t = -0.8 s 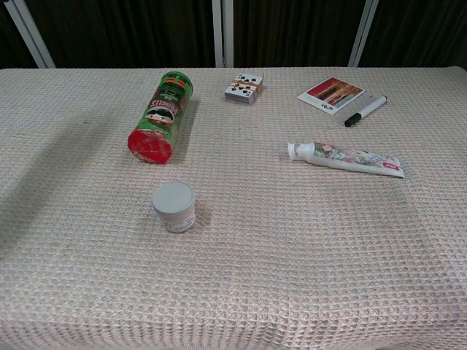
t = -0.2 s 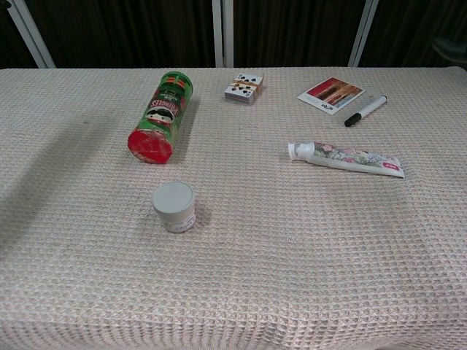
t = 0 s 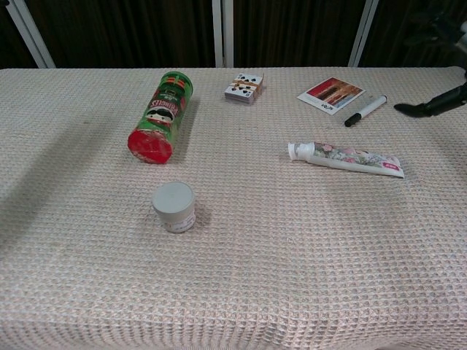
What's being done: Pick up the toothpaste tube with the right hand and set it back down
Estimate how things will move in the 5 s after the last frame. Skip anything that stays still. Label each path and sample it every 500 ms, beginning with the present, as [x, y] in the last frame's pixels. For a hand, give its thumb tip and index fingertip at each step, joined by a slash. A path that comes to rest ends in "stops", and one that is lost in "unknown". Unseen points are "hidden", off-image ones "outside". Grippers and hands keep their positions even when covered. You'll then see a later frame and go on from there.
floral toothpaste tube: [346, 158] [346, 158] [346, 158] [346, 158] [346, 158] [344, 159] [341, 157] [336, 148] [328, 112] [269, 77] [231, 75]
right robot hand: [395, 107]/[406, 42] [363, 179]/[346, 124] [357, 175]/[349, 139] [355, 174]/[351, 146] [358, 172]/[355, 148] [356, 171]/[354, 148] [352, 167]/[351, 146] [348, 158]/[348, 138] [341, 126]/[344, 104] [283, 97]/[287, 74] [242, 93]/[249, 72]
left robot hand: outside outside outside outside outside outside outside outside outside [26, 10]/[60, 14] [109, 14]/[147, 7]

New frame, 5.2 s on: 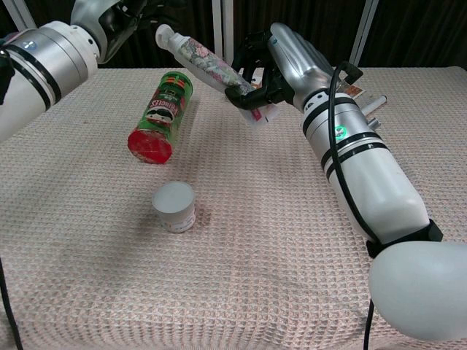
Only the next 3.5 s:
floral toothpaste tube: [216, 74] [212, 65] [205, 59] [211, 64] [217, 73] [269, 69] [304, 128] [314, 156]
right robot hand: [225, 91]/[233, 71] [223, 82]/[230, 61] [213, 78]/[221, 58] [215, 78]/[221, 61] [212, 75]/[226, 66] [262, 74]/[279, 67] [298, 131]/[310, 120] [346, 150]/[359, 96]
left robot hand: [142, 16]/[182, 4] [148, 4]/[180, 12] [157, 3]/[196, 7] [163, 10]/[212, 1] [171, 15]/[221, 2] [101, 1]/[143, 0] [59, 25]/[84, 4] outside

